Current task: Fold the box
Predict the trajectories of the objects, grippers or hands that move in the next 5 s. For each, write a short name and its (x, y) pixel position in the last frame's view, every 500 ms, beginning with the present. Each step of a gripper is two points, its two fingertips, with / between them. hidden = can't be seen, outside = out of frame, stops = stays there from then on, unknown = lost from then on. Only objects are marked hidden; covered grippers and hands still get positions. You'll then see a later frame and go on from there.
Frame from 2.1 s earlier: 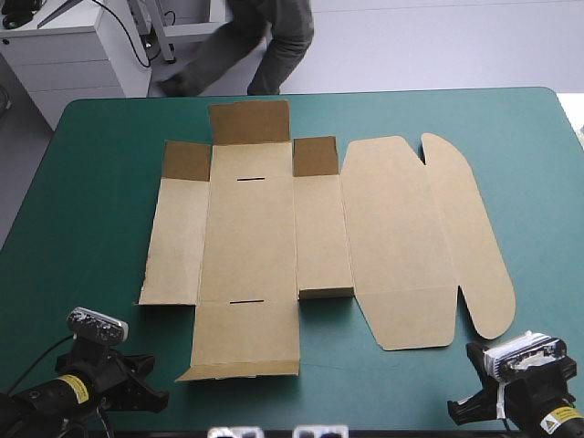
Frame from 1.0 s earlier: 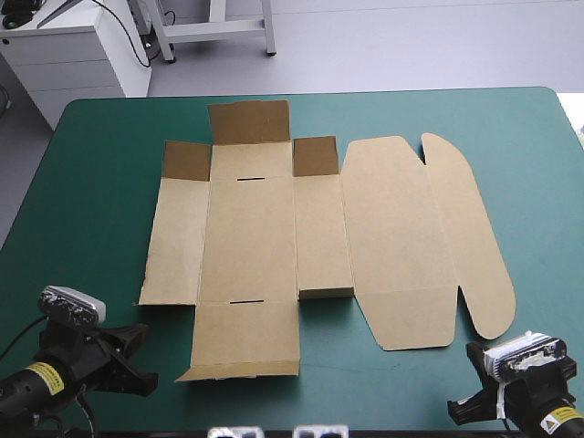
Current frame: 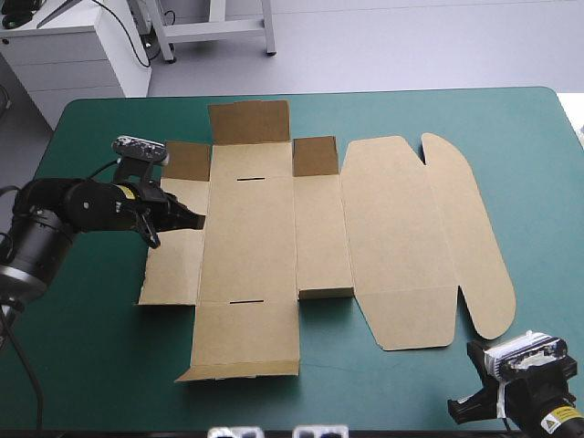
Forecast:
brown cardboard box: (323, 242) (323, 242) (323, 242) (323, 242) (323, 242) (325, 241) (326, 241) (335, 240) (328, 226) (318, 226) (331, 246)
left gripper: (173, 198)/(176, 203) (105, 211)/(107, 218) (105, 224)/(93, 238) (150, 238)/(130, 253) (187, 252)/(171, 264) (182, 255)/(177, 260) (184, 253)/(181, 258) (193, 245)/(190, 249) (188, 207)/(184, 211) (208, 159)/(203, 159) (268, 139)/(264, 136)

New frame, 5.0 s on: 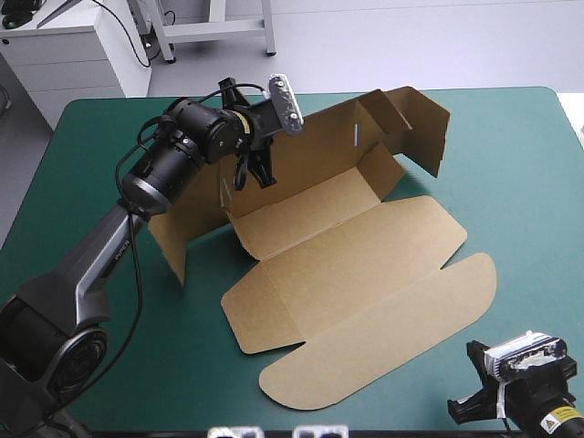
brown cardboard box: (331, 246) (328, 264) (324, 282) (322, 284) (323, 276) (319, 272) (312, 270) (312, 270) (311, 271) stops
left gripper: (270, 139)/(266, 135) (275, 162)/(272, 155) (279, 186)/(277, 175) (282, 181)/(281, 172) (290, 165)/(291, 158) (284, 162)/(285, 155) (275, 162)/(276, 154) stops
right gripper: (467, 348)/(473, 342) (465, 347)/(470, 342) (462, 347)/(467, 341) (458, 340)/(464, 335) (458, 328)/(464, 323) (461, 229)/(465, 223) (442, 133)/(446, 127) (419, 117)/(422, 112) (419, 130)/(422, 125) (419, 142)/(422, 138) (419, 152)/(422, 148)

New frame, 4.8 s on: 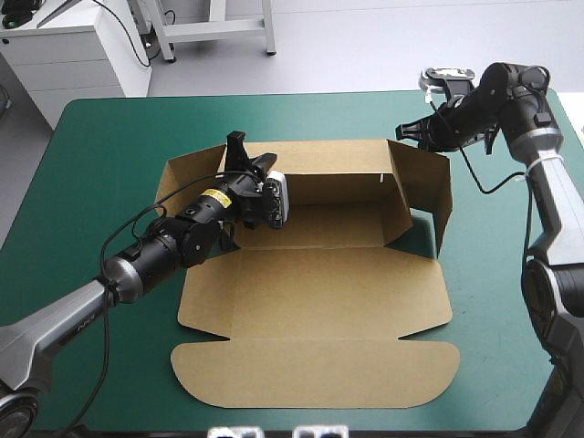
right gripper: (419, 149)/(422, 144) (419, 157)/(422, 152) (408, 175)/(412, 170) (396, 199)/(399, 193) (385, 199)/(391, 194) (375, 194)/(384, 192) (367, 189)/(380, 190) (376, 185)/(390, 184) (382, 184)/(389, 182) stops

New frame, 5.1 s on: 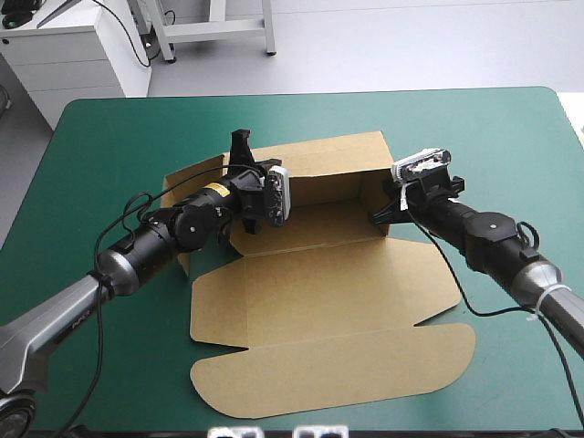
brown cardboard box: (314, 272) (325, 297) (323, 297) (325, 299) (326, 311) (327, 303) (327, 289) (326, 283) (326, 283) (326, 284) (353, 275)
left gripper: (279, 170)/(280, 161) (281, 207)/(277, 170) (283, 247)/(285, 208) (259, 205)/(257, 197) (136, 181)/(135, 175) (112, 177)/(110, 171) (115, 179)/(113, 173) stops
right gripper: (383, 183)/(389, 182) (373, 189)/(379, 186) (375, 187)/(381, 184) (374, 191)/(380, 188) (370, 207)/(374, 203) (372, 198)/(380, 195) (375, 183)/(389, 180) (374, 176)/(401, 172) (374, 198)/(402, 193) (385, 207)/(395, 205) (410, 195)/(416, 193)

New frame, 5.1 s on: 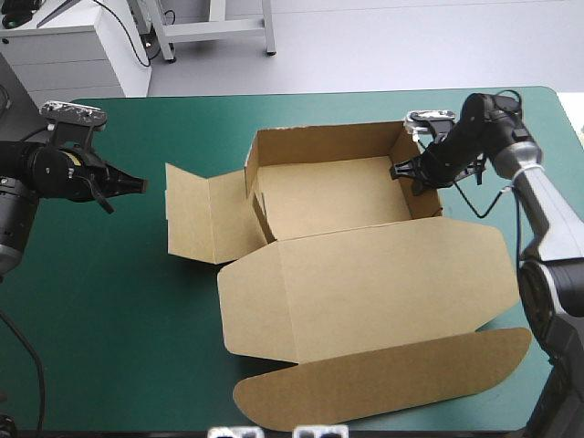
brown cardboard box: (359, 273) (369, 269) (379, 265) (382, 260) (361, 253) (338, 245) (341, 241) (339, 238) (332, 236) (330, 257) (326, 280)
left gripper: (116, 181)/(114, 175) (155, 190)/(154, 184) (200, 194)/(199, 189) (255, 180)/(254, 174) (261, 168)/(260, 162) (259, 162)/(261, 153) (256, 170)/(268, 159) (251, 168)/(265, 160) (244, 163)/(250, 159) (242, 182)/(248, 178) (245, 202)/(251, 200)
right gripper: (415, 193)/(422, 190) (432, 189)/(438, 186) (445, 185)/(452, 183) (441, 181)/(448, 179) (420, 175)/(426, 173) (404, 167)/(411, 166) (405, 165)/(412, 164) (405, 164)/(411, 163) (401, 164)/(408, 163) (396, 185)/(402, 184) (388, 206)/(395, 205)

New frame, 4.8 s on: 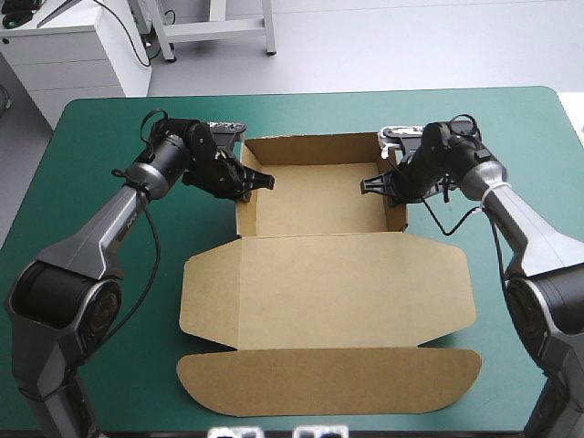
brown cardboard box: (327, 278) (325, 282) (323, 285) (322, 286) (322, 286) (322, 285) (338, 278) (399, 255) (461, 232) (489, 222) (491, 221)
left gripper: (244, 200)/(250, 197) (246, 206)/(253, 204) (239, 202)/(260, 206) (226, 161)/(248, 160) (156, 281)/(165, 278) (151, 316)/(156, 317) (157, 327)/(161, 332) (159, 322)/(162, 327) stops
right gripper: (390, 204)/(396, 203) (386, 208)/(393, 207) (374, 216)/(406, 212) (378, 199)/(411, 191) (375, 198)/(409, 190) (378, 201)/(398, 197) (399, 201)/(406, 200) (469, 190)/(476, 189) (539, 178)/(546, 178) (554, 175)/(581, 179) (564, 145)/(582, 151)

